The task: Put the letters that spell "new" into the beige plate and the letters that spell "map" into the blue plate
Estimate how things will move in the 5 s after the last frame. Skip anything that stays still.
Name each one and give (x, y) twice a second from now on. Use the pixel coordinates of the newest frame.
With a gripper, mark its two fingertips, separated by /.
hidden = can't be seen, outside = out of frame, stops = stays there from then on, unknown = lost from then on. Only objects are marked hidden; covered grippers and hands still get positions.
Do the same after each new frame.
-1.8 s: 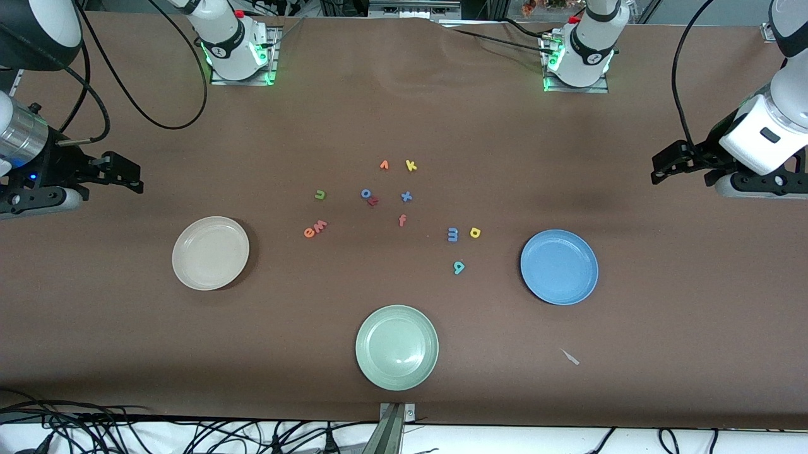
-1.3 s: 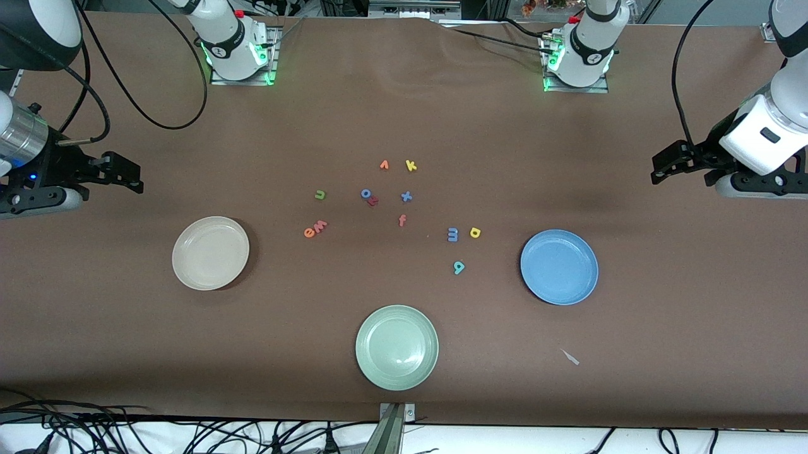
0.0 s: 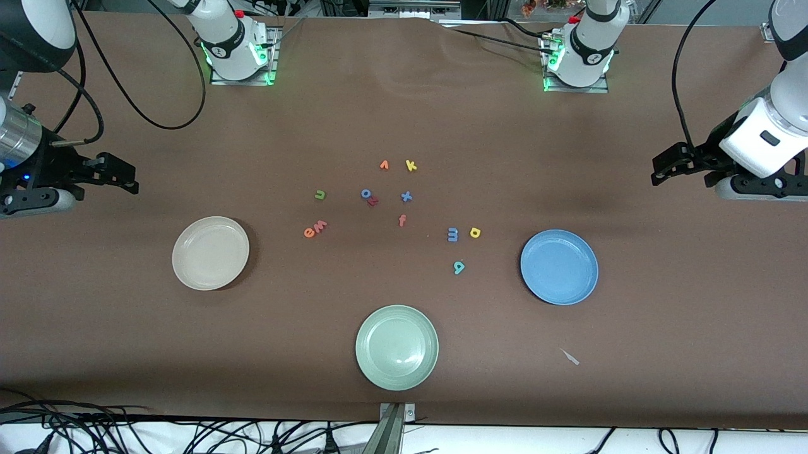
robot's left gripper: (654, 180)/(703, 182) (655, 183)/(704, 184) (655, 183)/(704, 185) (654, 184)/(703, 185) (570, 210)/(613, 218) (503, 229)/(541, 238) (447, 232)/(480, 238) (436, 230)/(465, 236) (435, 229)/(458, 234) (439, 230)/(449, 233) (458, 235)/(469, 237)
robot's right gripper: (86, 195)/(135, 189) (79, 197)/(128, 192) (114, 206)/(159, 202) (214, 221)/(256, 222) (266, 221)/(303, 226) (283, 205)/(315, 212) (291, 199)/(321, 208) (304, 201)/(333, 208) (308, 196)/(336, 204) stops

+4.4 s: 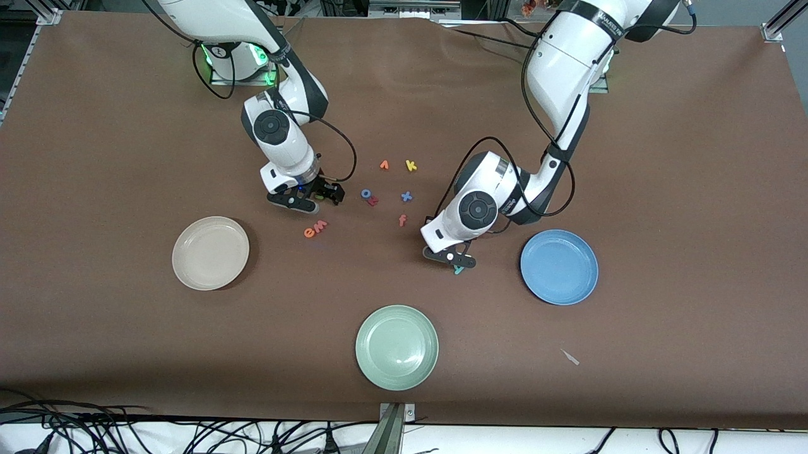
robot's left gripper: (439, 230)/(449, 233) (455, 234)/(465, 236) (507, 246)/(518, 249) (540, 245)/(550, 249) (535, 244)/(553, 251) (510, 245)/(542, 258) (468, 228)/(496, 239) (470, 229)/(491, 238) (473, 230)/(483, 234) (476, 232)/(485, 236) (510, 245)/(519, 250)
robot's right gripper: (310, 196)/(336, 202) (310, 195)/(336, 202) (310, 195)/(336, 201) (312, 196)/(337, 201) (319, 199)/(333, 202) (314, 201)/(323, 202) (241, 213)/(252, 213) (200, 223)/(217, 222) (217, 232)/(242, 232) (275, 231)/(298, 238) (297, 235)/(318, 243)

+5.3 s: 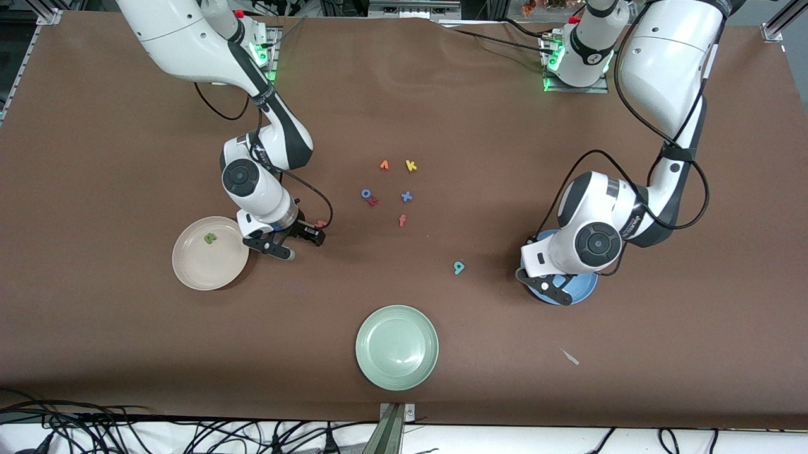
robot's left gripper: (539, 256)/(548, 261) (548, 262)/(556, 268) (523, 256)/(548, 273) (469, 247)/(497, 267) (446, 249)/(472, 270) (446, 256)/(468, 274) (457, 267)/(465, 273) (491, 276)/(500, 282) (535, 263)/(544, 269) (555, 263)/(564, 269) (556, 264)/(584, 283)
robot's right gripper: (297, 235)/(318, 243) (298, 234)/(319, 241) (305, 236)/(316, 239) (306, 236)/(316, 239) (272, 237)/(283, 238) (224, 238)/(235, 237) (216, 234)/(240, 235) (278, 224)/(301, 231) (308, 223)/(329, 231) stops

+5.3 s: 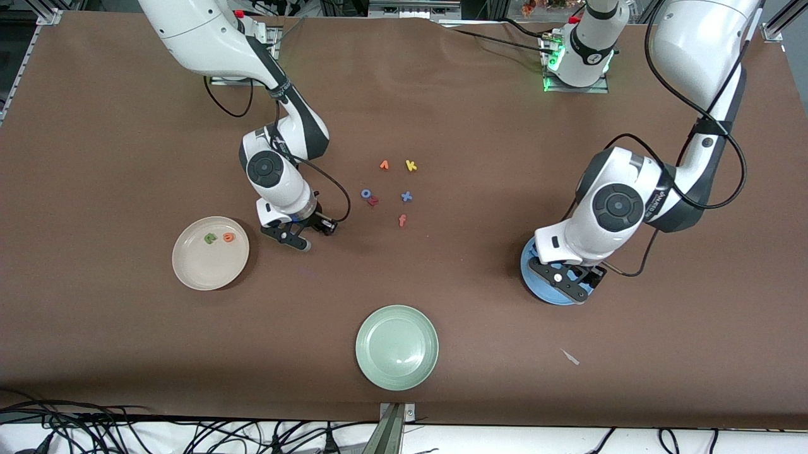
robot's left gripper: (544, 257)/(577, 279) (549, 239)/(585, 262) (596, 219)/(641, 234) (637, 165)/(687, 179) (636, 152)/(686, 165) (652, 148)/(703, 159) (653, 155)/(704, 165) stops
robot's right gripper: (318, 229)/(327, 232) (308, 230)/(317, 232) (233, 242)/(243, 242) (206, 248)/(217, 247) (191, 252)/(224, 252) (156, 226)/(196, 226) (94, 173)/(142, 170) (92, 166)/(140, 162) (85, 168)/(135, 165) (93, 175)/(142, 171) (96, 175)/(145, 171)

